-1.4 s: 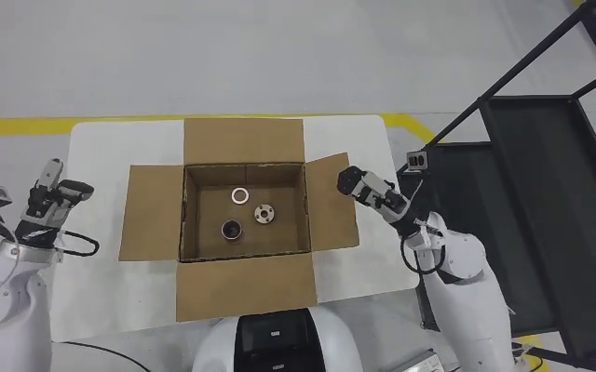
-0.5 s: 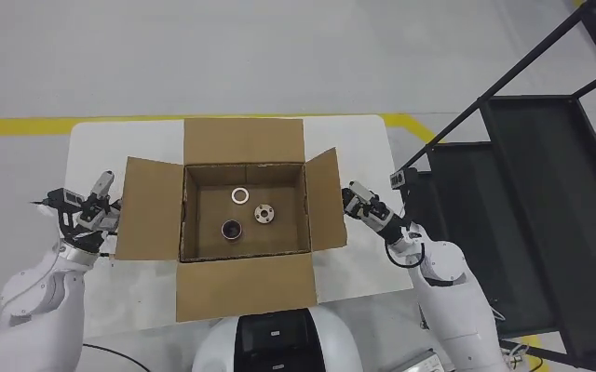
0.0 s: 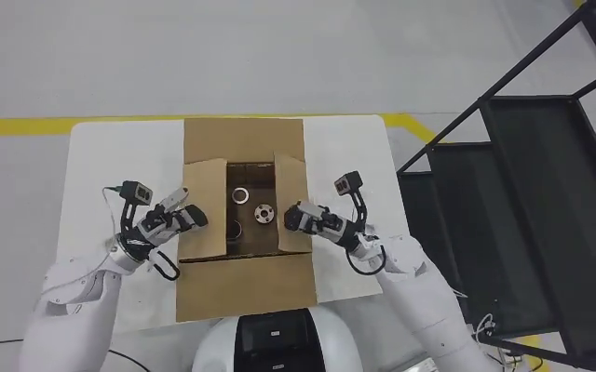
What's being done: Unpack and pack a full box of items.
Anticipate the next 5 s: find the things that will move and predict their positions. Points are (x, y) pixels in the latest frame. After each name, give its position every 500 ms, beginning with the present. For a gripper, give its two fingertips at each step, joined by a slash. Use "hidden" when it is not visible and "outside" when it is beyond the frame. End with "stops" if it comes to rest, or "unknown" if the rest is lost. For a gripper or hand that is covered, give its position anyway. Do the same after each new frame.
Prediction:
robot's left gripper: (206, 210)/(182, 190) (215, 221)/(209, 206) (185, 196)/(131, 181) (177, 199)/(122, 188) (169, 200)/(112, 191) (199, 224)/(168, 225) (208, 221)/(198, 225) (200, 222)/(201, 227) (198, 218)/(199, 223) (203, 216)/(208, 222) (203, 206)/(206, 214)
robot's right gripper: (302, 203)/(286, 215) (281, 215)/(280, 221) (325, 233)/(322, 243) (304, 285)/(306, 293) (321, 242)/(294, 252) (289, 220)/(283, 230) (318, 184)/(304, 192) (309, 127)/(313, 142) (291, 119)/(298, 137) (304, 130)/(297, 143) (300, 177)/(302, 182)

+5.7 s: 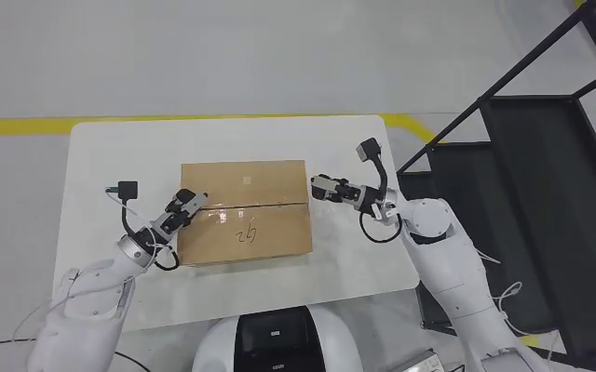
robot's right gripper: (314, 180)/(313, 185) (355, 183)/(352, 193) (355, 186)/(352, 199) (354, 185)/(353, 198) (345, 192)/(367, 196) (346, 205)/(381, 186) (338, 202)/(376, 189) (341, 199)/(367, 189) (355, 191)/(355, 191) (329, 201)/(362, 187) (331, 197)/(358, 187)

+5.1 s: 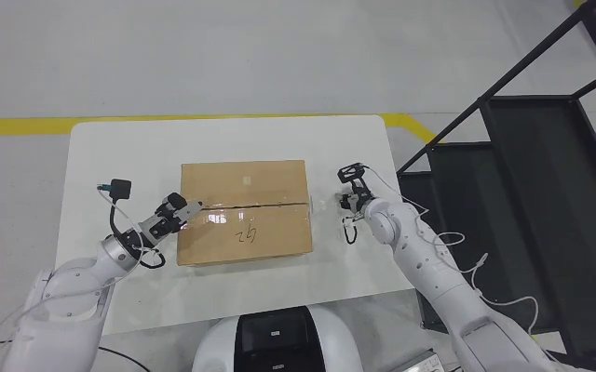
clear tape strip: (327, 201) (334, 202) (344, 204) (332, 203) (289, 196) (255, 190) (249, 192) (241, 196) (227, 201) (217, 203) (214, 206)
robot's left gripper: (184, 200)/(200, 205) (184, 200)/(200, 205) (184, 200)/(200, 205) (185, 200)/(203, 205) (186, 200)/(204, 205) (182, 199)/(199, 203) (174, 198)/(188, 198) (164, 195)/(175, 193) (120, 187)/(119, 181) (115, 192)/(111, 185) (116, 192)/(107, 187)
robot's right gripper: (332, 197)/(355, 187) (345, 191)/(345, 191) (358, 202)/(358, 203) (339, 190)/(339, 190) (274, 187)/(274, 187) (258, 179)/(258, 180) (254, 184)/(254, 184) (247, 188)/(247, 188) (237, 194)/(237, 194) (227, 194)/(235, 198) (216, 202)/(238, 207)

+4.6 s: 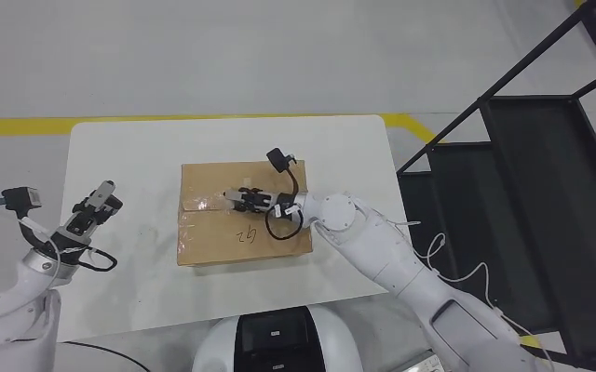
robot's left gripper: (114, 191)/(110, 185) (115, 192)/(105, 187) (105, 197)/(88, 193) (95, 197)/(74, 193) (97, 198)/(76, 194) (92, 199)/(71, 195) (78, 206)/(55, 201) (80, 207)/(56, 203) (93, 201)/(72, 201) (151, 190)/(131, 196) (177, 186)/(170, 182)
robot's right gripper: (223, 194)/(238, 200) (213, 205)/(236, 210) (193, 211)/(223, 215) (169, 216)/(205, 207) (172, 201)/(210, 192) (159, 216)/(199, 208) (129, 220)/(172, 208) (128, 211)/(171, 203) (142, 189)/(172, 189) (285, 149)/(294, 160) (359, 139)/(354, 154)

